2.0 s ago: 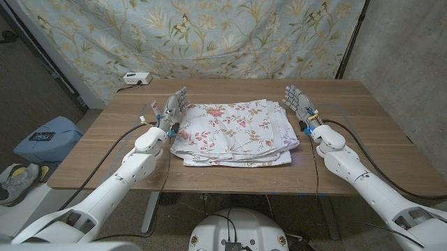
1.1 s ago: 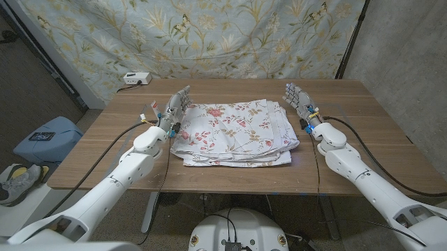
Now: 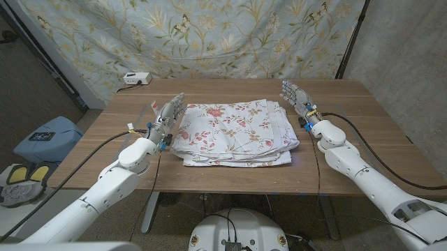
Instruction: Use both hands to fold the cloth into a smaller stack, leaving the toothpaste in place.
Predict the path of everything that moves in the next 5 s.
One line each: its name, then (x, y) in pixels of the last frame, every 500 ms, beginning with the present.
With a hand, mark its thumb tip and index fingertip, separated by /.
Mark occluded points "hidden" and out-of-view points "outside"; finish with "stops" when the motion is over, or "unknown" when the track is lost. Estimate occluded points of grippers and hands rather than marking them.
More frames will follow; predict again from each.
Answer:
left robot hand: (175, 100)/(183, 93) (175, 104)/(184, 97) (175, 108)/(185, 102) (175, 113)/(184, 107) (173, 119)/(180, 112) (176, 128)/(184, 119) (181, 138)/(186, 130) (182, 148)/(189, 141) (184, 153)/(191, 146) (186, 155)/(192, 147) (188, 155)/(193, 147)
right robot hand: (294, 88)/(287, 82) (293, 86)/(285, 79) (294, 85)/(287, 78) (296, 83)/(288, 76) (296, 82)/(288, 75) (294, 79)/(288, 72) (292, 74)/(284, 67) (288, 74)/(281, 67) (286, 77)/(278, 71) (283, 82)/(277, 77) (279, 86)/(272, 84)

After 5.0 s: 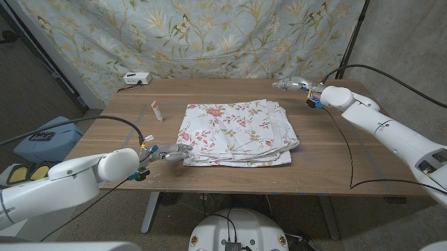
right robot hand: (279, 86)/(272, 84) (277, 88)/(269, 88) (277, 90)/(268, 91) (277, 92)/(268, 93) (276, 95)/(268, 96) (275, 97)/(268, 99) (274, 99)/(270, 100) (273, 101)/(271, 101) (271, 102)/(272, 101) stops

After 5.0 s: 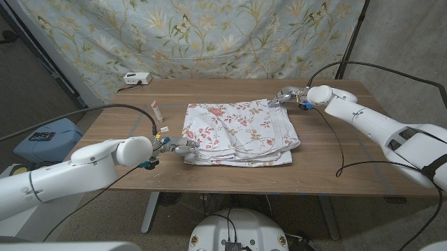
right robot hand: (268, 104)/(272, 102) (268, 105)/(272, 102) (267, 105)/(271, 101) (267, 104)/(271, 99) (267, 104)/(269, 98) (265, 103)/(268, 97) (262, 102)/(265, 95) (259, 101)/(262, 94) (256, 99)/(259, 92) (251, 97)/(254, 90) (246, 96)/(248, 89)

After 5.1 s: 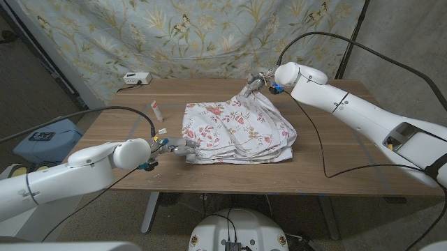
white floral cloth: (237, 130) (236, 130) (235, 130) (234, 130) (233, 130) (230, 130) (227, 129) (224, 128) (221, 127) stops
right robot hand: (245, 96)/(247, 89) (240, 96)/(242, 89) (235, 95)/(236, 88) (230, 93)/(229, 87) (224, 92)/(223, 87) (218, 90)/(215, 87) (213, 88)/(210, 85) (210, 87)/(207, 84) (206, 87)/(203, 83) (203, 88)/(200, 85) (199, 95)/(197, 91)

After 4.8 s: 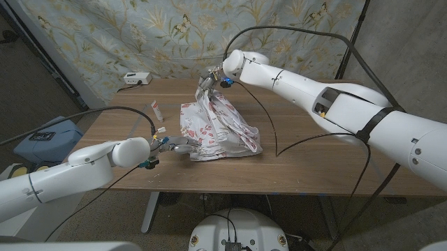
left robot hand: (194, 149)/(201, 144) (196, 149)/(203, 144) (197, 149)/(203, 144) (198, 149)/(203, 144) (198, 149)/(203, 144) (198, 148)/(203, 143) (198, 147)/(203, 142) (197, 145)/(203, 139) (197, 141)/(203, 134) (197, 137)/(203, 128) (200, 132)/(205, 123)
right robot hand: (201, 90)/(198, 87) (196, 102)/(196, 96) (193, 106)/(195, 102) (191, 111)/(194, 108) (189, 115)/(194, 114) (191, 116)/(195, 115) (193, 117)/(197, 117) (194, 116)/(198, 117) (196, 115)/(200, 117) (198, 114)/(201, 116) (199, 112)/(203, 116)

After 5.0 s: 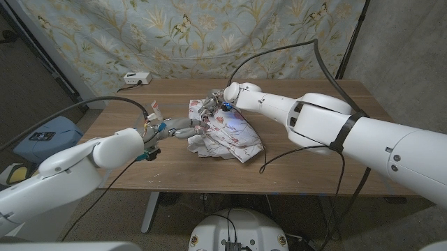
left robot hand: (200, 132)/(205, 123) (205, 129)/(210, 121) (207, 130)/(212, 123) (211, 132)/(214, 125) (212, 136)/(217, 130) (211, 138)/(218, 134) (211, 140)/(219, 136) stops
right robot hand: (199, 112)/(203, 116) (196, 109)/(203, 116) (195, 107)/(203, 115) (195, 106)/(202, 115) (195, 106)/(203, 115) (194, 109)/(202, 119) (193, 108)/(200, 118) (189, 102)/(195, 112) (185, 96)/(191, 106) (187, 92)/(191, 99) (196, 90)/(199, 91)

